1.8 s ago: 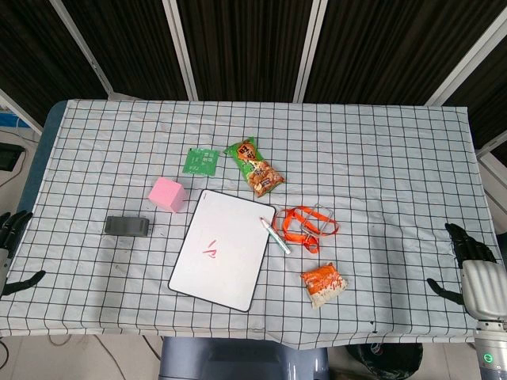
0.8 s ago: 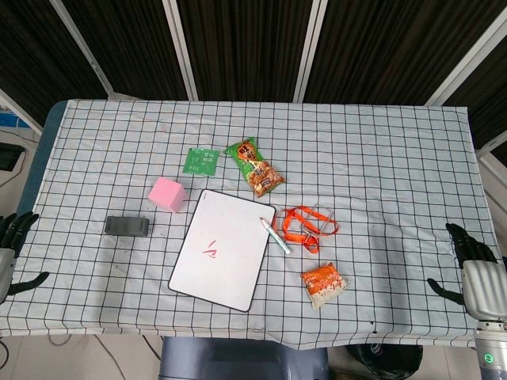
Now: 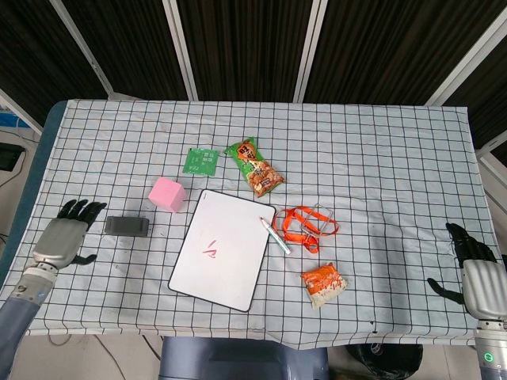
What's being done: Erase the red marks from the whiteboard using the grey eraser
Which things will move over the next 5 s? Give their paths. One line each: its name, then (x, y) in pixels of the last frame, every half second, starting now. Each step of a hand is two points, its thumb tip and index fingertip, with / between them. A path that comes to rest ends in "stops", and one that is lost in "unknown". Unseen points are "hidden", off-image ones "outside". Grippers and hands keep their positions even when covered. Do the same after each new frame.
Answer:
grey eraser: (127, 226) (127, 226) (127, 226) (127, 226) (127, 226) (127, 226) (127, 226) (139, 224) (170, 224) (197, 230) (205, 235)
left robot hand: (96, 256)/(106, 204) (112, 246)/(127, 198) (116, 243)/(130, 206) (117, 240)/(130, 210) (117, 238)/(129, 212) (118, 237)/(129, 214) (119, 237)/(129, 215) (130, 234)/(141, 213) (159, 234)/(174, 211) (185, 238)/(204, 215) (193, 242)/(212, 220)

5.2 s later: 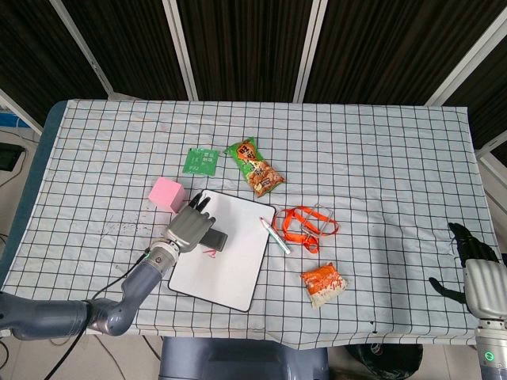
grey eraser: (206, 237) (209, 238) (210, 251) (208, 265) (209, 252) (210, 236) (202, 224) (168, 221) (134, 226) (129, 229) (127, 230)
left robot hand: (194, 243)/(214, 222) (197, 245)/(217, 224) (198, 257)/(219, 238) (195, 269)/(219, 253) (197, 257)/(220, 238) (198, 242)/(220, 222) (190, 233)/(211, 210) (156, 231)/(175, 206) (123, 238)/(138, 212) (119, 240)/(134, 216) (117, 243)/(137, 208)

